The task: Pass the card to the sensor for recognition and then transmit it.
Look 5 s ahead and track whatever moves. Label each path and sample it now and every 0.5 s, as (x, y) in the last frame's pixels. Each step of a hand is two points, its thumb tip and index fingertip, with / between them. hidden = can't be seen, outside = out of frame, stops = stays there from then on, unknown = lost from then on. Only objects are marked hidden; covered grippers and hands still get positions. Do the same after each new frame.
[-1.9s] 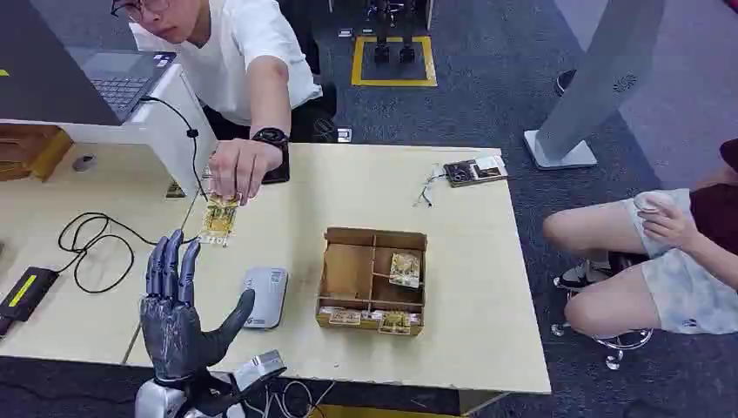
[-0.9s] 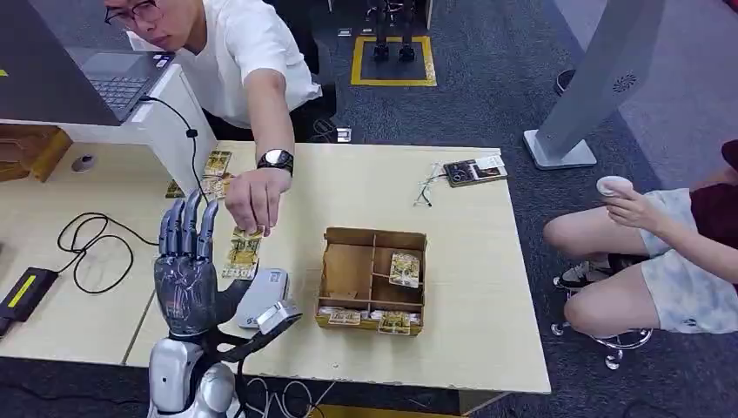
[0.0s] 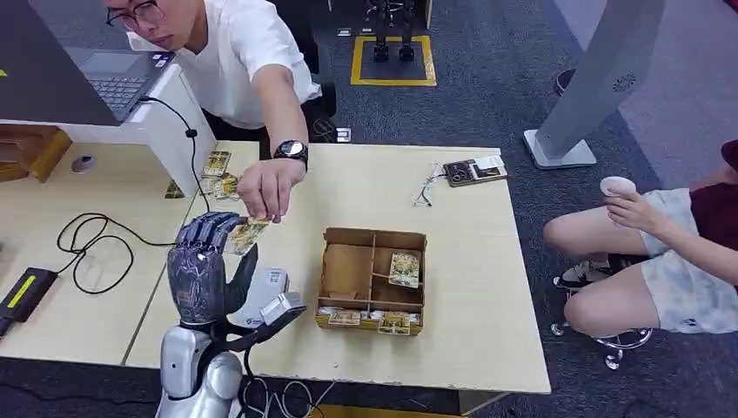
yellow printed card: (247, 233) (235, 236) (231, 241) (233, 249) (248, 264) (257, 276) (254, 282) (253, 288) (251, 298) (250, 307) (257, 309)
white handheld controller: (618, 189) (617, 192) (619, 208) (620, 224) (617, 234) (614, 242) (609, 247) (607, 251) (607, 256) stops
robot hand: (254, 246)/(242, 219) (249, 239)/(248, 232) (235, 244)/(231, 236) (231, 250)/(226, 242) (247, 264)/(244, 256) (257, 277)/(256, 269) (254, 282)/(253, 274) (257, 289)/(256, 280) (254, 299)/(252, 290) (259, 306)/(258, 298) (266, 312)/(265, 303)
human hand on the left: (246, 208)/(259, 219) (283, 212)/(279, 225) (304, 197)/(304, 208) (317, 187)/(319, 197) stops
human hand on the right: (611, 191)/(603, 201) (611, 193)/(603, 202) (619, 204)/(605, 214) (623, 221)/(606, 227) (621, 230)/(603, 238) (617, 236)/(600, 246) (612, 241)/(597, 252) (609, 244)/(596, 257) (612, 249)/(598, 262) (613, 251)/(600, 264) (610, 252)/(594, 263)

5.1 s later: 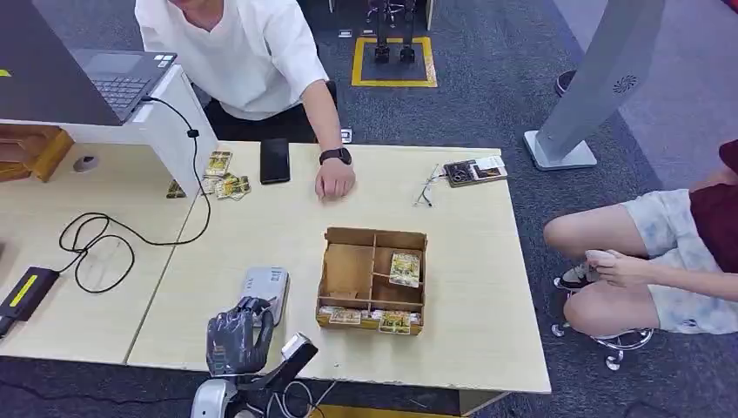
yellow printed card: (258, 309) (269, 307) (276, 309) (256, 307) (214, 294) (207, 267) (215, 237) (225, 207) (232, 182) (225, 173) (219, 163)
white handheld controller: (603, 260) (603, 260) (612, 254) (620, 250) (619, 229) (601, 205) (597, 192) (598, 182) (606, 178) (642, 195) (679, 212)
robot hand: (268, 313)/(266, 304) (277, 311)/(276, 302) (283, 312)/(283, 303) (259, 307)/(257, 298) (217, 294)/(212, 286) (209, 266)/(205, 258) (223, 246)/(202, 229) (239, 228)/(197, 200) (254, 219)/(195, 181) (264, 246)/(202, 202) (274, 273)/(209, 223)
human hand on the left: (318, 188)/(321, 200) (320, 190)/(322, 201) (321, 190)/(323, 200) (320, 189)/(322, 200) (318, 188)/(321, 199) (272, 189)/(280, 206) (252, 185)/(259, 201) (242, 179)/(245, 193) (233, 172)/(233, 185) (227, 162)/(226, 174) (221, 152)/(219, 163)
human hand on the right: (609, 252)/(593, 263) (609, 252)/(594, 264) (617, 246)/(600, 258) (626, 242)/(610, 254) (625, 225)/(608, 234) (608, 197)/(588, 207) (604, 183)/(583, 194) (604, 174)/(582, 184) (612, 170)/(589, 180) (652, 189)/(626, 195) (691, 208)/(663, 209)

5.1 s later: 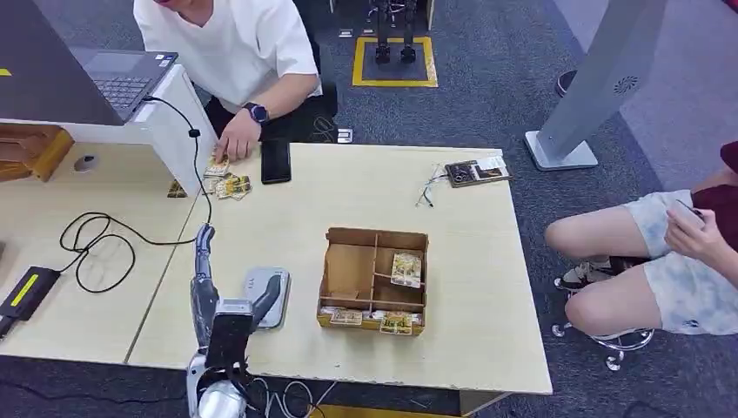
loose pile of yellow cards: (227, 186) (227, 186) (227, 186) (225, 187) (230, 186) (243, 181) (235, 171) (223, 163) (218, 162) stops
white handheld controller: (686, 216) (713, 224) (723, 216) (721, 206) (707, 205) (677, 208) (660, 207) (646, 203) (632, 195) (631, 195) (636, 191)
robot hand: (276, 278)/(210, 227) (291, 306)/(227, 249) (308, 327)/(250, 264) (336, 353)/(299, 288) (347, 365)/(329, 303) (349, 364)/(334, 302) (353, 364)/(342, 301) (357, 363)/(349, 300) (360, 351)/(353, 289) (358, 337)/(351, 278) (353, 330)/(351, 288)
human hand on the left: (220, 150)/(218, 161) (208, 158)/(209, 172) (221, 167)/(219, 181) (204, 185)/(212, 195) (212, 184)/(216, 197) (232, 171)/(224, 192) (227, 163)/(224, 182) (216, 157)/(222, 173) (213, 151)/(221, 167) stops
human hand on the right: (699, 211)/(670, 212) (725, 218)/(695, 223) (731, 214)/(707, 212) (723, 204)/(703, 203) (707, 201)/(689, 201) (674, 202)/(661, 203) (657, 201)/(645, 202) (642, 199)/(631, 200) (628, 192)/(620, 199) stops

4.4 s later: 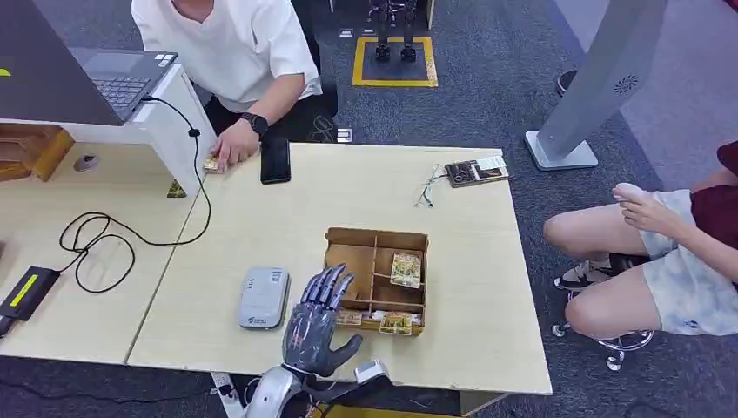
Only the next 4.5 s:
yellow printed card: (343, 316) (343, 315) (343, 313) (344, 312) (335, 287) (307, 260) (278, 236) (256, 201) (254, 203) (259, 199)
white handheld controller: (630, 195) (635, 192) (640, 189) (646, 186) (664, 175) (665, 168) (627, 168) (605, 171) (607, 158) (612, 155)
robot hand: (359, 338)/(351, 276) (354, 331)/(351, 286) (349, 324)/(351, 295) (345, 318)/(351, 305) (334, 291)/(336, 280) (307, 262)/(306, 253) (278, 238)/(276, 229) (258, 204)/(255, 195) (257, 207)/(254, 196) (272, 209)/(254, 176)
human hand on the left: (212, 151)/(220, 170) (216, 150)/(221, 169) (219, 149)/(223, 167) (223, 148)/(224, 166) (216, 147)/(220, 164) (219, 142)/(225, 158) (251, 132)/(260, 153) (246, 147)/(255, 176) (255, 178)/(264, 195) (261, 173)/(265, 189)
human hand on the right: (626, 192)/(618, 201) (631, 189)/(622, 198) (635, 186)/(627, 195) (640, 184)/(631, 192) (657, 174)/(647, 182) (657, 168)/(647, 176) (620, 169)/(612, 177) (596, 169)/(590, 178) (598, 158)/(590, 166) (604, 155)/(597, 163)

